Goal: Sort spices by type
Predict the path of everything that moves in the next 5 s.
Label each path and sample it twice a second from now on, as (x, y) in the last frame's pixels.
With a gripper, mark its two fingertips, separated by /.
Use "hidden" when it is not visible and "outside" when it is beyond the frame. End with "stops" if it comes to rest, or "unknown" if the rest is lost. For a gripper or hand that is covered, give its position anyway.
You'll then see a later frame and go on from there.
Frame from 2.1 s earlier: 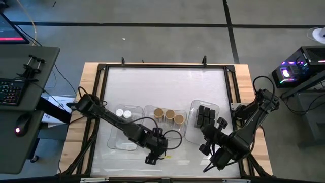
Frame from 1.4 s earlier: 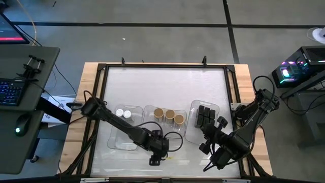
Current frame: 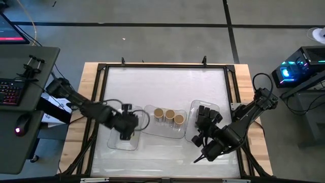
robot's left gripper: (135, 120)/(135, 126) (138, 111)/(138, 117) (140, 106)/(140, 115) (133, 117)/(133, 122) (129, 124)/(129, 124) (134, 119)/(134, 119) (122, 106)/(122, 106) (105, 115)/(105, 115) (107, 117)/(107, 117) (114, 127)/(114, 127) (118, 126)/(118, 126)
robot's right gripper: (196, 122)/(196, 122) (194, 124)/(194, 124) (194, 124)/(194, 124) (194, 123)/(194, 123) (193, 121)/(193, 121) (193, 120)/(193, 120) (205, 121)/(205, 121) (222, 128)/(222, 128) (222, 124)/(222, 124) (219, 123)/(219, 123) (217, 122)/(217, 122)

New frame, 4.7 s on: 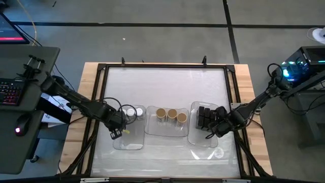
robot's left gripper: (116, 128)/(116, 128) (114, 122)/(114, 122) (141, 106)/(141, 106) (127, 99)/(127, 99) (128, 107)/(128, 107) stops
robot's right gripper: (218, 123)/(218, 123) (222, 122)/(222, 122) (215, 120)/(215, 120) (207, 120)/(207, 120) (206, 118)/(206, 118) (210, 103)/(210, 103) (211, 102)/(211, 102) (209, 104)/(209, 104) (206, 105)/(206, 105) (203, 103)/(203, 103) (203, 103)/(203, 103)

